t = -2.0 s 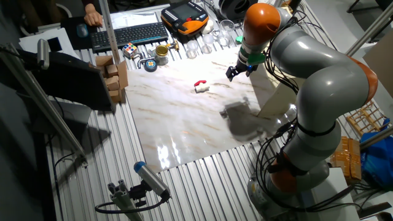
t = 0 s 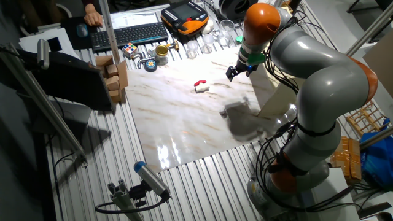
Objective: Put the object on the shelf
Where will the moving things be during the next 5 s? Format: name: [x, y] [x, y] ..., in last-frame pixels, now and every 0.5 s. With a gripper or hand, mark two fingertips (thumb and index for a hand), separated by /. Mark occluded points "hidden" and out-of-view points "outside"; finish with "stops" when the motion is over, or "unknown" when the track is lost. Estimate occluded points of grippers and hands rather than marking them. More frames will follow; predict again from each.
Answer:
gripper: [230, 80]/[245, 76] [230, 80]/[245, 76] [230, 80]/[245, 76] [232, 80]/[243, 76] [234, 80]/[239, 78] [235, 79]/[236, 79] [231, 82]/[231, 82] [227, 85]/[227, 85] [223, 88]/[223, 88] [220, 89]/[220, 89] [220, 90]/[220, 90]

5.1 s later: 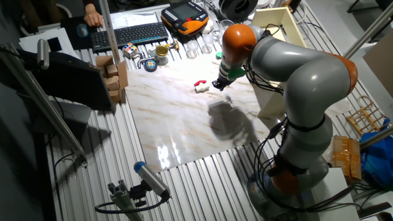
gripper: [220, 90]/[220, 90] [218, 88]/[218, 88] [210, 87]/[210, 87] [206, 88]/[206, 88] [206, 88]/[206, 88] [206, 88]/[206, 88] [204, 87]/[204, 87] [202, 86]/[203, 86] [199, 88]/[205, 86] [196, 87]/[209, 84] [195, 87]/[210, 83]

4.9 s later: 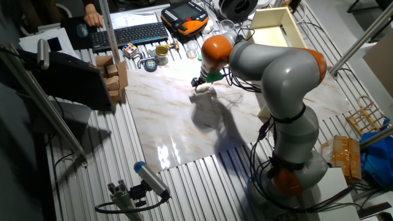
white valve with red handle: [201, 87] [201, 87] [201, 87] [201, 87] [201, 87] [201, 87] [201, 87] [201, 87] [202, 86] [204, 83] [208, 81]

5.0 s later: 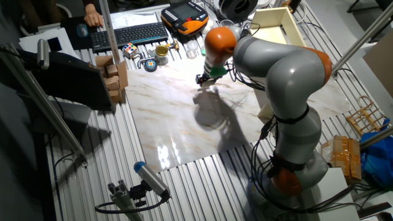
white valve with red handle: [208, 81] [216, 76] [220, 75] [223, 74] [223, 74] [225, 73] [231, 68] [241, 59] [247, 55] [252, 53] [252, 53]
gripper: [200, 85]/[213, 82] [208, 79]/[221, 76] [214, 78]/[227, 75] [216, 78]/[228, 75] [216, 77]/[228, 76] [216, 77]/[229, 75] [223, 71]/[236, 68] [233, 64]/[246, 60] [239, 59]/[252, 55] [244, 58]/[257, 54] [244, 57]/[257, 54]

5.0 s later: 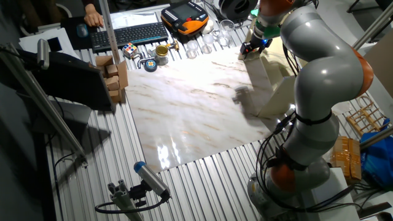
white valve with red handle: [252, 53] [252, 53] [254, 52] [259, 50] [264, 49] [268, 49] stops
gripper: [244, 57]/[257, 54] [243, 57]/[257, 54] [246, 56]/[259, 52] [252, 53]/[265, 49] [257, 53]/[269, 49] [262, 52]/[275, 48] stops

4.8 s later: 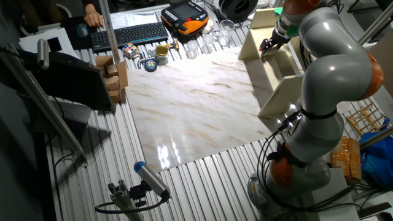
human hand: [103, 26]/[99, 26] [103, 26]/[99, 26] [103, 26]/[99, 26] [103, 26]/[99, 26] [103, 26]/[99, 26] [103, 26]/[99, 26] [103, 26]/[99, 26] [103, 26]/[99, 26] [103, 25]/[99, 26] [102, 25]/[98, 25] [120, 17]/[116, 20]
gripper: [262, 53]/[275, 50] [261, 52]/[276, 48] [261, 51]/[276, 47] [260, 49]/[275, 45] [255, 48]/[269, 45] [252, 48]/[262, 46] [247, 53]/[251, 52] [242, 60]/[242, 60] [239, 67]/[239, 67] [237, 72]/[237, 72] [237, 77]/[237, 77]

